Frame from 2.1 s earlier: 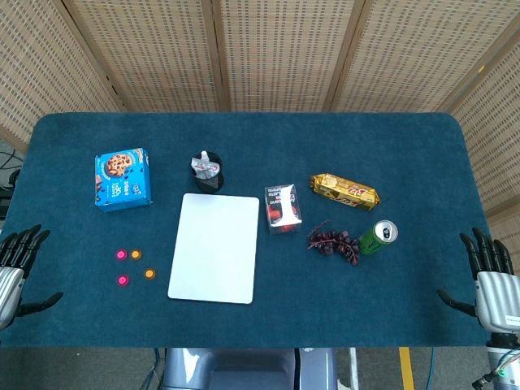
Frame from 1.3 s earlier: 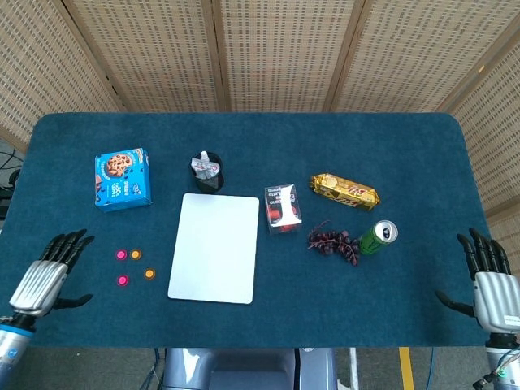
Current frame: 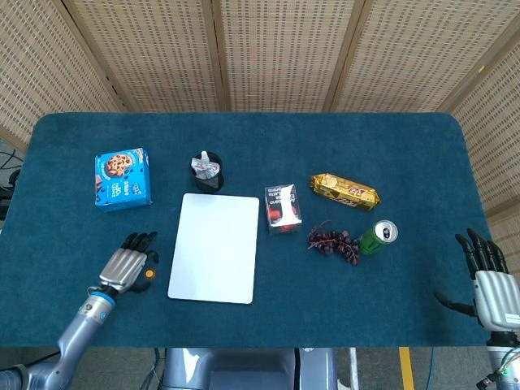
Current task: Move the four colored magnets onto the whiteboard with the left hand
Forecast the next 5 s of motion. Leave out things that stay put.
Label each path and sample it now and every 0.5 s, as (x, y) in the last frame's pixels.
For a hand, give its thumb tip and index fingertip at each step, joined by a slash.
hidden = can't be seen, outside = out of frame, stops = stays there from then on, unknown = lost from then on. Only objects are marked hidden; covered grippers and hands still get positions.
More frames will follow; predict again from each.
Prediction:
orange round magnet: (149, 274) (149, 274) (150, 273) (188, 284) (213, 287) stops
pink round magnet: hidden hidden hidden (123, 280) (123, 280) hidden (123, 280) (123, 280) (123, 280) (124, 281) (143, 277)
left robot hand: (149, 284)/(156, 262) (149, 281)/(151, 267) (149, 280)/(153, 266) (187, 292)/(193, 276) (194, 296)/(207, 262) (149, 286)/(154, 267) (118, 288)/(123, 271) (118, 288)/(122, 271) (121, 289)/(124, 273) (125, 288)/(128, 274) (144, 285)/(148, 271)

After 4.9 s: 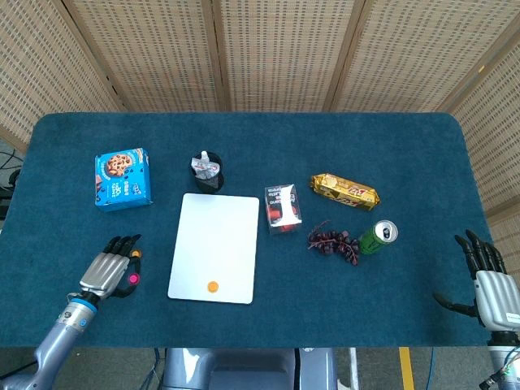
pink round magnet: (133, 279) (184, 271) (205, 262) stops
orange round magnet: (136, 254) (136, 254) (136, 254) hidden (136, 254) (136, 254) (136, 255) (146, 260) (175, 282) (193, 285) (196, 284)
left robot hand: (134, 287)/(137, 272) (184, 279)/(188, 264) (203, 269)/(212, 232) (159, 258)/(165, 236) (132, 261)/(136, 243) (133, 261)/(136, 245) (133, 262)/(135, 249) (144, 266)/(146, 253) (172, 290)/(177, 275) (189, 292)/(194, 278) (192, 292)/(198, 276)

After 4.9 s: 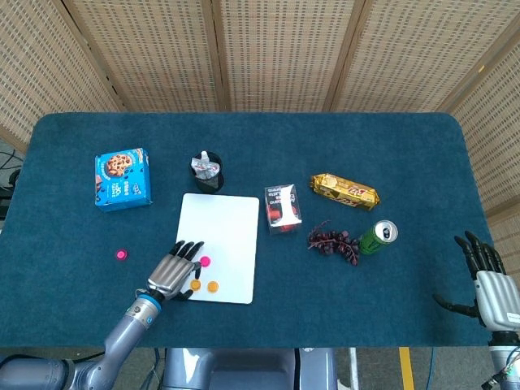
pink round magnet: (121, 254) (121, 254) (121, 254) (121, 254) (121, 254) (121, 254) (121, 254) (122, 255) (140, 253) (173, 256) (185, 258)
left robot hand: (192, 292)/(197, 278) (194, 292)/(204, 269) (163, 283)/(173, 258) (119, 268)/(124, 243) (118, 265)/(123, 243) (118, 265)/(121, 246) (119, 263)/(122, 248) (120, 262)/(123, 249) (138, 260)/(141, 247) (170, 263)/(174, 249) (183, 264)/(187, 251)

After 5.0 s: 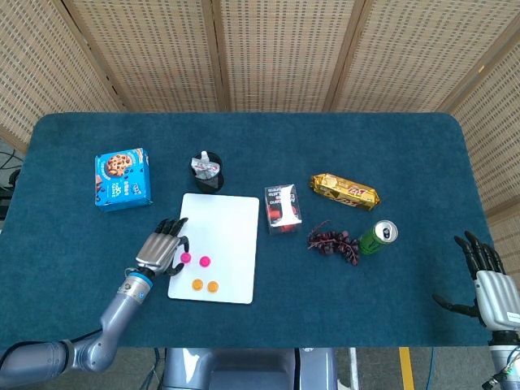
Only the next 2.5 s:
left robot hand: (183, 264)/(187, 251) (184, 266)/(188, 253) (186, 264)/(189, 252) (185, 265)/(188, 252) (183, 267)/(190, 232) (132, 272)/(131, 218)

